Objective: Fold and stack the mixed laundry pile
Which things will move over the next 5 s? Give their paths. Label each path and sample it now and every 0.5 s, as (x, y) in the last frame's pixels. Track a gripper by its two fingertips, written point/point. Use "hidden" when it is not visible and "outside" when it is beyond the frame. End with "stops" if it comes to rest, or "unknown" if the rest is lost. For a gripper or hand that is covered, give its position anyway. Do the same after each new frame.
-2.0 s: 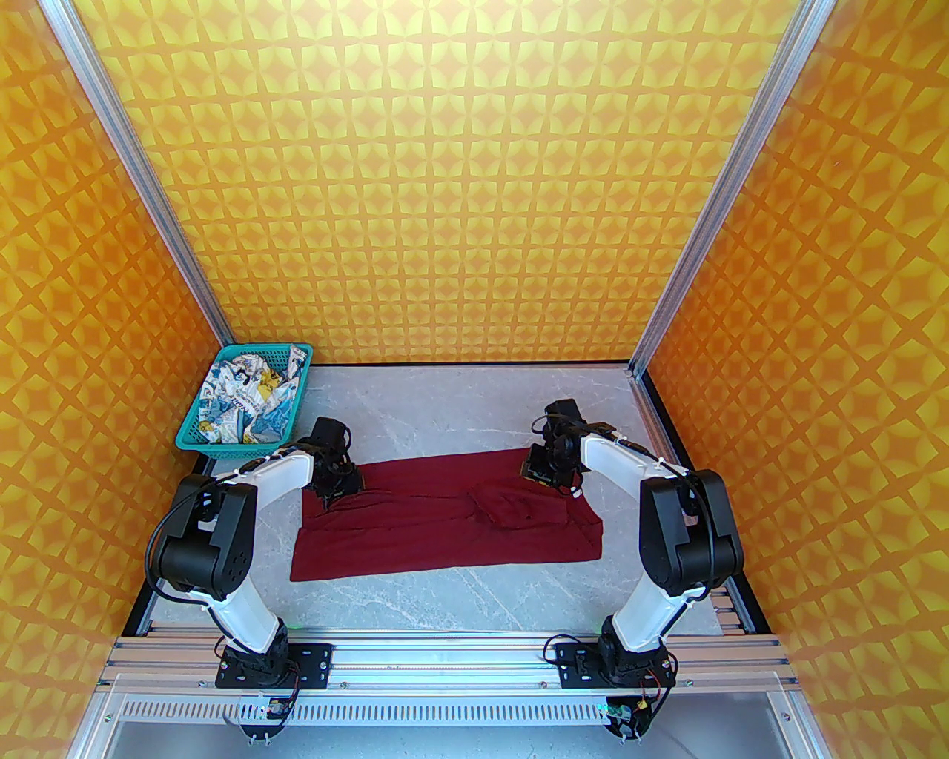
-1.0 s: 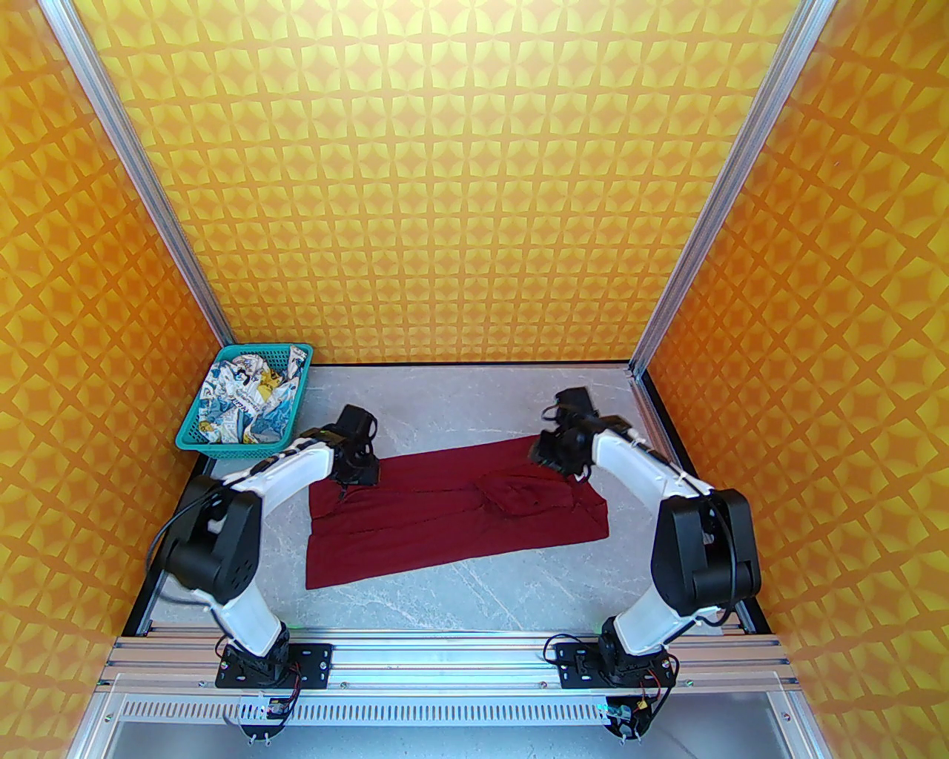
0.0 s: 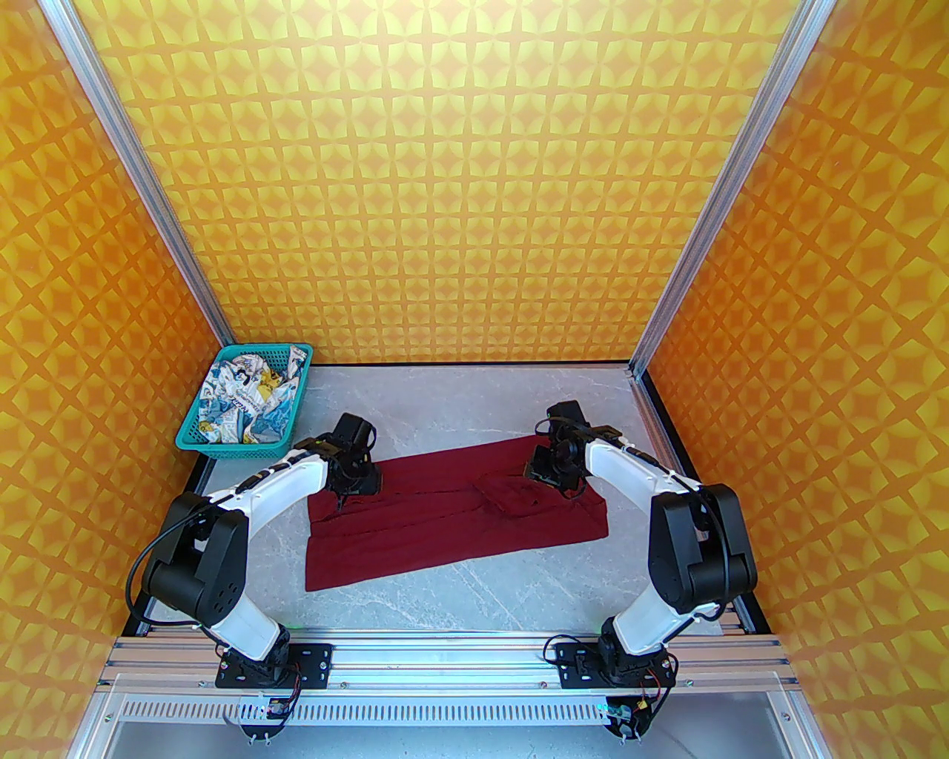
dark red shirt: (455, 511) (455, 511) (457, 501) (461, 497) (465, 498) (476, 501) (481, 503) (481, 506) (479, 507) (472, 499) (467, 494)
left gripper: (377, 483)/(377, 486) (377, 494)/(377, 497) (394, 508)/(393, 512) (413, 518)/(412, 522) (415, 510)/(413, 514) (443, 528)/(441, 533) (457, 512)/(456, 517) (455, 499)/(453, 503) (451, 506)/(449, 510) (443, 502)/(442, 506) (436, 498)/(434, 502)
right gripper: (528, 470)/(531, 474) (529, 479)/(532, 483) (524, 440)/(527, 445) (519, 420)/(522, 424) (517, 425)/(519, 429) (503, 415)/(505, 419) (495, 408)/(497, 412) (493, 411)/(495, 415) (481, 415)/(483, 419) (468, 407)/(469, 411) (465, 403)/(466, 407)

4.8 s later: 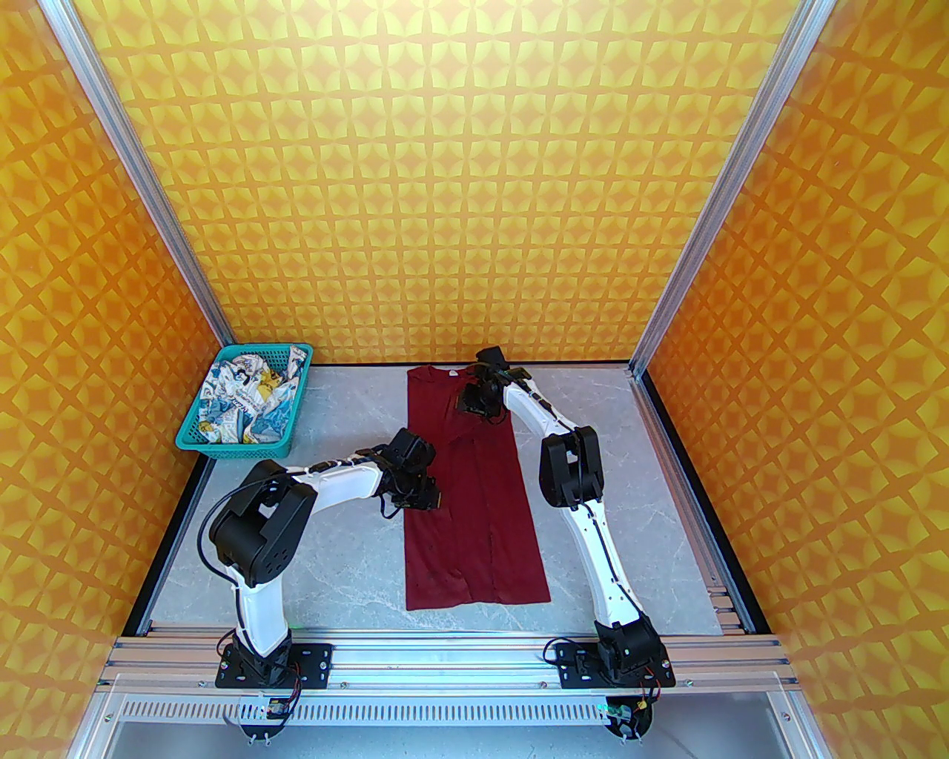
left gripper: (439, 500)/(437, 504) (431, 495)/(430, 499) (425, 520)/(423, 525) (418, 553)/(416, 559) (416, 571)/(414, 577) (417, 578)/(415, 584) (417, 583)/(416, 589) (421, 595)/(421, 600) (423, 594)/(423, 599) (418, 585)/(418, 590) (415, 574)/(415, 578)
right gripper: (460, 402)/(461, 406) (472, 404)/(474, 409) (494, 463)/(496, 470) (519, 537)/(522, 545) (530, 572)/(535, 582) (532, 583)/(538, 593) (527, 589)/(528, 594) (528, 589)/(529, 593) (528, 588)/(530, 592) (530, 583)/(531, 588) (531, 576)/(533, 580)

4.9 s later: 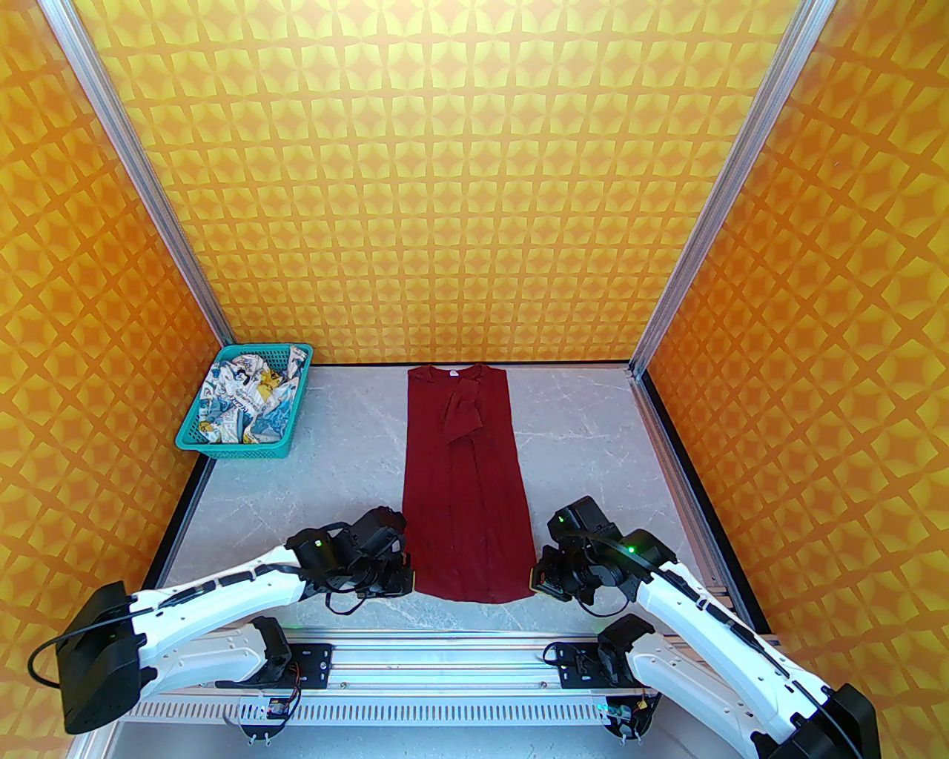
dark red shirt: (466, 489) (466, 481) (463, 457) (463, 441) (462, 437) (461, 436) (461, 436) (461, 436) (461, 436) (461, 436) (461, 448)
left gripper: (414, 578)/(414, 583) (419, 557)/(419, 562) (417, 505)/(417, 510) (412, 461)/(412, 466) (411, 443)/(411, 447) (412, 431)/(412, 436) (415, 427)/(414, 433) (418, 422)/(417, 430) (432, 430)/(432, 435) (437, 425)/(437, 430) (436, 462)/(436, 466)
right gripper: (531, 580)/(532, 584) (532, 561)/(534, 566) (523, 508)/(525, 512) (514, 450)/(515, 454) (509, 435)/(511, 439) (506, 430)/(509, 434) (500, 423)/(509, 434) (495, 417)/(510, 434) (493, 414)/(502, 426) (497, 408)/(500, 414) (483, 455)/(486, 461)

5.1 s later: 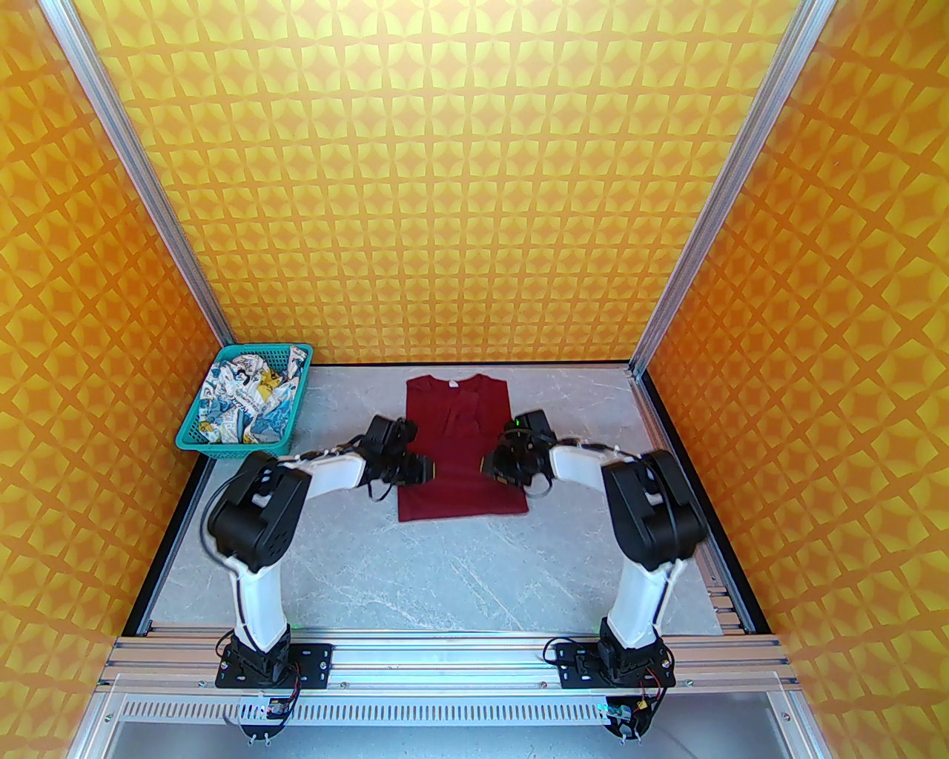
dark red shirt: (461, 451) (466, 470) (469, 482) (469, 482) (469, 482) (469, 482) (469, 482) (470, 473) (473, 456) (471, 435) (469, 431)
left gripper: (434, 468)/(434, 473) (418, 503)/(416, 510) (409, 534)/(390, 550) (412, 540)/(386, 560) (415, 540)/(390, 560) (424, 544)/(399, 562) (418, 545)/(407, 554) (420, 519)/(417, 524) (424, 467)/(424, 471) (419, 398)/(419, 402) (422, 388)/(421, 394)
right gripper: (482, 465)/(485, 471) (514, 511)/(531, 528) (531, 553)/(555, 579) (526, 557)/(548, 582) (522, 553)/(543, 575) (523, 554)/(543, 575) (523, 552)/(541, 573) (527, 533)/(538, 548) (531, 491)/(535, 498) (529, 416)/(532, 422) (522, 400)/(528, 409)

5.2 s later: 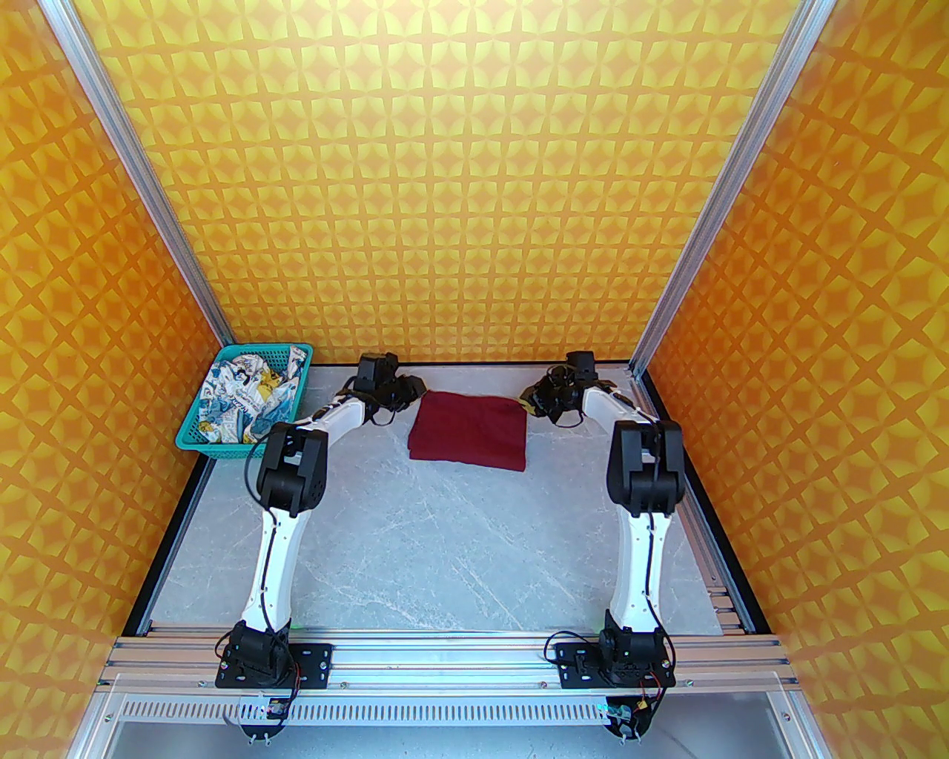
dark red shirt: (470, 430) (470, 430) (470, 430) (470, 430) (470, 430) (470, 430) (468, 429) (464, 426) (467, 426) (481, 421) (531, 414)
left gripper: (424, 387)/(423, 394) (415, 384)/(403, 399) (492, 422)/(477, 436) (522, 466)/(505, 480) (528, 467)/(515, 486) (525, 466)/(513, 479) (519, 465)/(513, 474) (514, 459)/(510, 465) (512, 459)/(508, 465) (505, 462)/(499, 470) (479, 460)/(474, 469)
right gripper: (520, 397)/(529, 409) (532, 393)/(547, 414) (546, 415)/(564, 439) (554, 434)/(571, 461) (556, 434)/(572, 462) (551, 434)/(569, 464) (538, 431)/(551, 464) (519, 432)/(528, 460) (515, 431)/(520, 445) (524, 410)/(527, 415) (563, 396)/(566, 402)

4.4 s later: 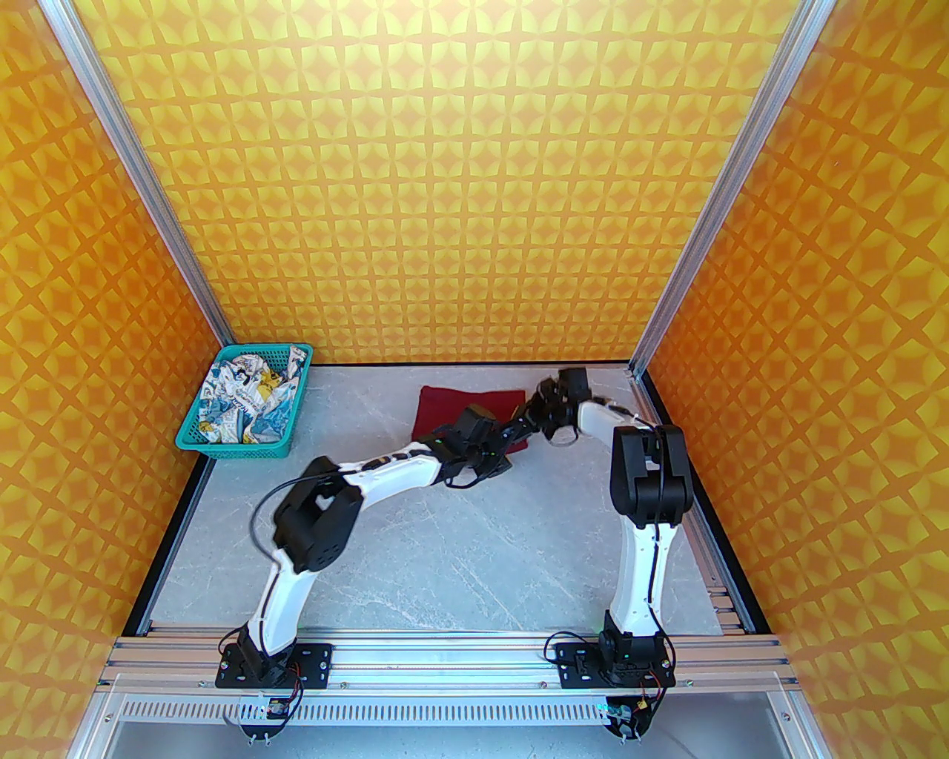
dark red shirt: (472, 422) (521, 415) (571, 408) (603, 404) stops
white, blue and yellow patterned garment: (249, 399) (249, 399) (249, 399) (249, 399) (249, 399) (250, 399) (252, 394) (302, 381) (442, 492) stops
left gripper: (510, 463)/(504, 470) (484, 461)/(479, 469) (459, 459)/(454, 469) (414, 437)/(411, 447) (342, 383)/(340, 392) (286, 393)/(282, 401) (259, 370)/(258, 375) (312, 344)/(312, 350) (455, 479)/(454, 485) (427, 481)/(424, 491) (453, 478)/(450, 487)
right gripper: (516, 412)/(519, 418) (555, 399)/(558, 405) (595, 386)/(598, 392) (599, 377)/(603, 384) (552, 374)/(556, 384) (508, 398)/(512, 408) (497, 401)/(499, 409) (506, 395)/(508, 403) (528, 442)/(529, 449) (488, 484)/(490, 492) (494, 499)/(495, 508)

